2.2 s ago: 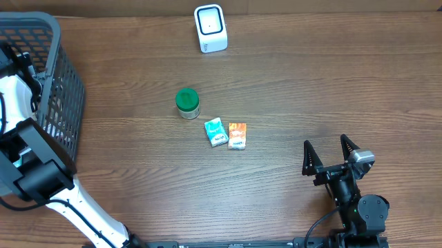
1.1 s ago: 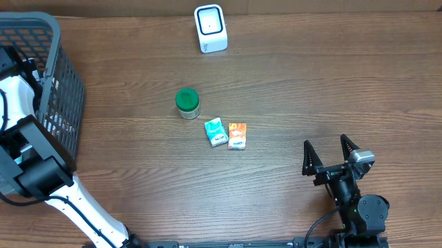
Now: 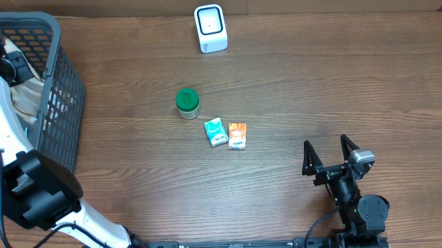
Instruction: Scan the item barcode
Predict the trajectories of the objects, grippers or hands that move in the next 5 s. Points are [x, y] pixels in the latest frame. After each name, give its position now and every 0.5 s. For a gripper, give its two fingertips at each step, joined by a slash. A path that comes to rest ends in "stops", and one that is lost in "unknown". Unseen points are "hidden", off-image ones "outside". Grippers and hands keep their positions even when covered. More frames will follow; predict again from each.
beige and brown snack pouch: [25, 84] [31, 109] [31, 109] [31, 109] [33, 106] [27, 100] [19, 94] [29, 109] stops
robot's left gripper: [13, 73]/[13, 73] outside [5, 129]/[23, 108] [35, 130]/[48, 110] [54, 111]/[58, 104] [58, 106]/[59, 106] [5, 101]/[5, 101] outside [13, 130]/[28, 106] [28, 145]/[47, 117] [39, 142]/[55, 120]

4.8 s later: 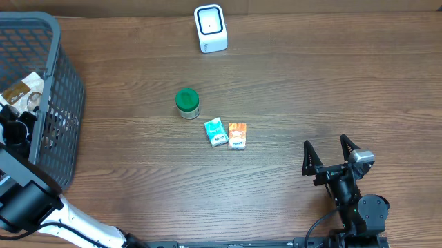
beige and brown snack pouch: [29, 109] [30, 103] [26, 93] [13, 75] [15, 62] [75, 72] [131, 102] [171, 121] [192, 133] [195, 136] [195, 136]
robot's left gripper: [38, 149]/[57, 123] [49, 124]/[52, 121] [50, 124]/[52, 122] outside/[1, 91] outside [84, 111]/[86, 110] [132, 135]/[133, 135] [171, 150]/[171, 150] [172, 157]/[191, 156] [142, 101]/[181, 98] outside/[20, 80]

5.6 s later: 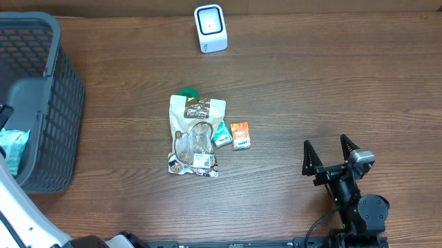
teal wipes packet: [10, 151] [10, 151] [10, 151] [10, 151] [11, 150] [18, 143] [25, 136] stops
robot's left gripper: outside outside/[7, 116] outside/[24, 133] outside/[24, 148] [5, 164]/[25, 154] [13, 157]/[14, 157] [22, 138]/[22, 138] outside outside/[24, 107] [21, 137]/[45, 126] [31, 141]/[35, 139]

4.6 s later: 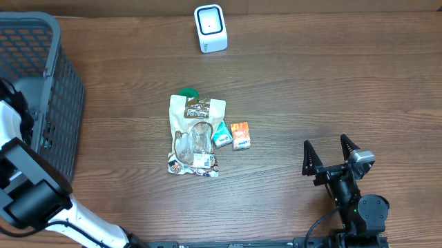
teal wipes packet: [28, 134] [28, 133] [31, 133] [36, 135] [36, 135] [34, 134] [31, 132] [27, 130] [46, 92] [103, 79] [134, 110]
robot's left gripper: [25, 140]/[48, 129] [32, 140]/[32, 140] [18, 127]/[18, 127] outside [7, 130]/[33, 107] [32, 148]/[56, 128] [41, 144]/[47, 138] [34, 136]/[39, 131] outside [112, 95]/[119, 93] [142, 127]/[149, 126]

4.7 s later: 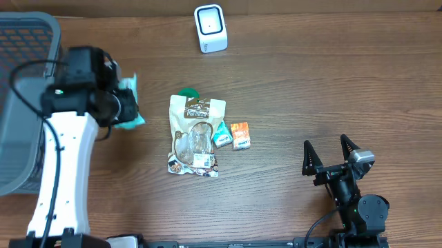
teal wipes packet: [128, 102] [137, 116] [147, 130] [153, 138] stops
robot's left gripper: [125, 113]/[132, 111] [142, 132]/[152, 130] [142, 140]/[160, 136] [114, 90]/[150, 89] [21, 73]/[73, 68] [32, 71]/[79, 70] stops
robot's right gripper: [307, 142]/[341, 137] [307, 142]/[341, 137] [307, 142]/[341, 137] [307, 142]/[341, 137] [307, 142]/[341, 137] [306, 143]/[340, 137] [292, 154]/[322, 138] [272, 136]/[298, 126] [184, 133]/[204, 117] [158, 153]/[178, 144] [144, 166]/[165, 154]

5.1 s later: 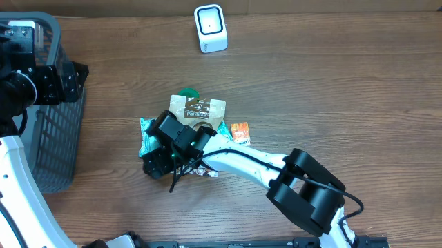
beige and brown snack pouch: [195, 136] [201, 122] [216, 113] [233, 104] [244, 99] [249, 108] [258, 133] [264, 134] stops
small teal tissue pack: [220, 134] [230, 128] hidden hidden hidden hidden hidden hidden hidden hidden hidden
small orange tissue pack: [240, 136] [248, 128] hidden hidden hidden hidden hidden [262, 87] stops
robot's right gripper: [148, 169]/[170, 157] [193, 173]/[219, 163] [228, 136]/[255, 131] [242, 101]/[272, 100] [227, 69]/[255, 72] [230, 96]/[257, 91] [234, 127]/[258, 116] [248, 103]/[281, 108] [273, 126]/[303, 140] [271, 153]/[293, 173] [257, 144]/[274, 166]

